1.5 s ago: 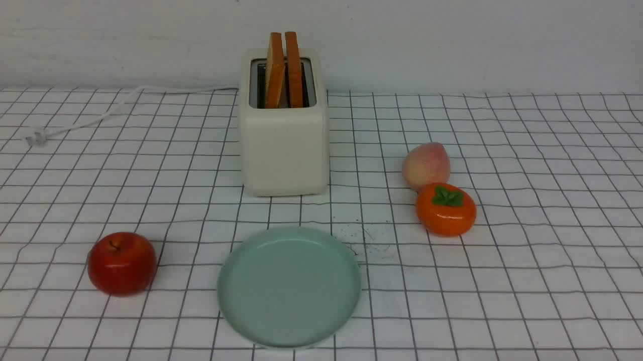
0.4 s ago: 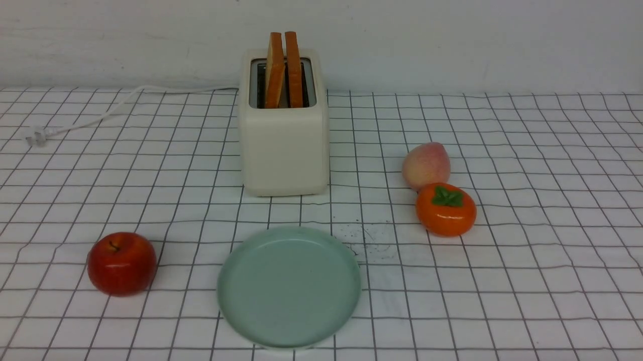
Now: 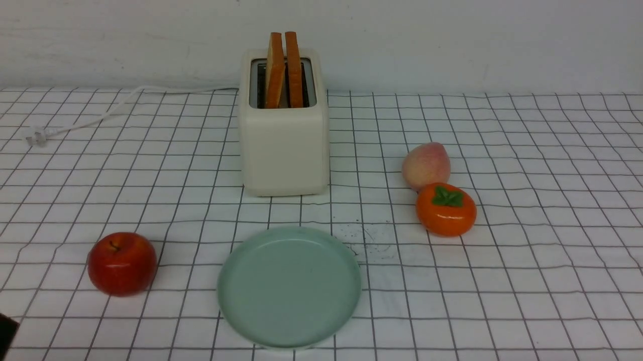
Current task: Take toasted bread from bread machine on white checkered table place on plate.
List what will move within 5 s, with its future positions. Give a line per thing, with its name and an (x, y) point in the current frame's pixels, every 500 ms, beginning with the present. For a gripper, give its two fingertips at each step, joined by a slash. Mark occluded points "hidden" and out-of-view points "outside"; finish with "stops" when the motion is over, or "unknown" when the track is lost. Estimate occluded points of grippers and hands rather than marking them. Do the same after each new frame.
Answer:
robot's left gripper: outside/(7, 330) outside outside (33, 258)/(33, 258) (83, 198)/(83, 198) (193, 98)/(193, 98) (273, 83)/(293, 89) (260, 91)/(284, 99) (261, 93)/(286, 100) (264, 78)/(288, 85) (264, 64)/(282, 68)
robot's right gripper: outside outside outside outside outside (556, 214)/(558, 213) (567, 103)/(570, 103) (582, 93)/(586, 92) (587, 72)/(592, 71) (584, 85)/(589, 83) (583, 85)/(590, 83)

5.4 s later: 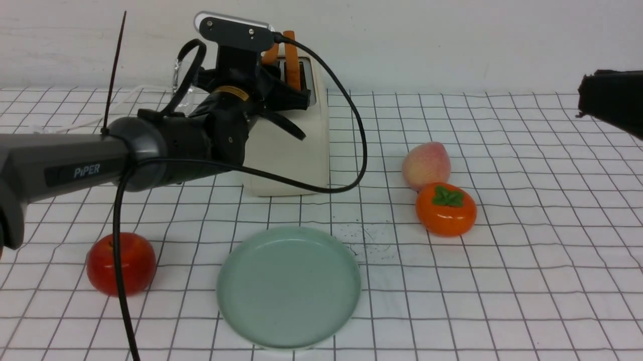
toasted bread slice: (268, 70) (258, 38) (297, 36) (297, 221) (297, 282) (306, 275) (311, 271) (302, 276) (290, 282) stops
robot's left gripper: (269, 65)/(278, 67) (261, 42)/(270, 43) outside (278, 208)/(288, 208) (296, 253)/(304, 252) (301, 226)/(310, 225) (294, 231)/(303, 229) (273, 232)/(312, 231) (239, 137)/(271, 145) (130, 136)/(130, 136) (66, 178)/(66, 178)
robot's right gripper: (581, 93)/(589, 91) (580, 95)/(588, 93) (607, 81)/(616, 79) outside outside outside outside outside (642, 320)/outside (421, 173)/(423, 173) (295, 68)/(312, 63)

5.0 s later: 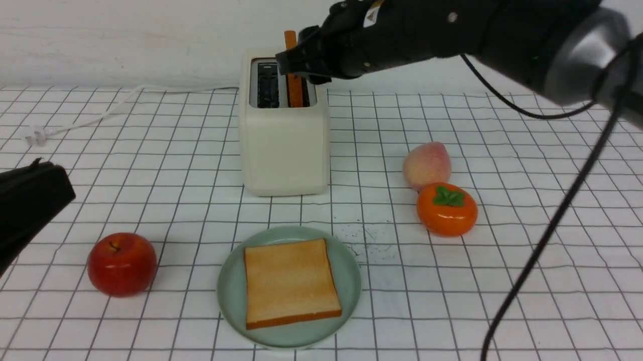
toasted bread slice: (293, 73) (293, 73) (296, 71) (289, 32) (299, 11) (291, 209) (269, 254) (280, 267) (291, 283) stops
robot's left gripper: (66, 178)/(66, 178) (70, 185)/(70, 185) (73, 190)/(73, 190) (73, 191)/(73, 191) (78, 199)/(78, 199) (98, 240)/(98, 240) (101, 248)/(101, 248) (101, 249)/(101, 249) (97, 238)/(97, 238) (56, 262)/(56, 262) (69, 340)/(69, 340)
robot's right gripper: (291, 63)/(313, 58) (274, 73)/(314, 61) (296, 71)/(307, 68) (298, 52)/(307, 50) outside (328, 179)/(337, 174) (282, 217)/(288, 218) (299, 233)/(311, 236) (358, 201)/(381, 201) outside outside

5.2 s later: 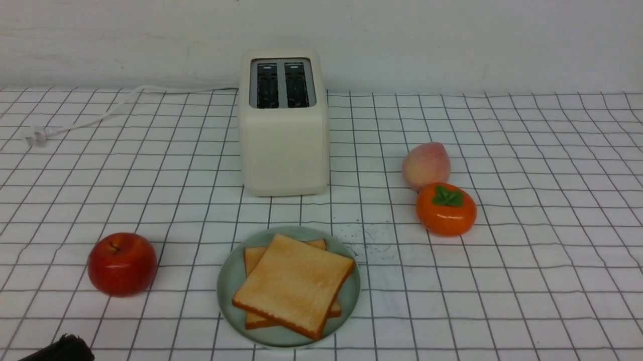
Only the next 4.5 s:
robot's left gripper: (78, 350)/(78, 350) (83, 356)/(83, 356) (84, 358)/(84, 358) (84, 358)/(85, 358) (83, 358)/(85, 359) (83, 357)/(86, 359) (8, 350)/(8, 350) outside stops

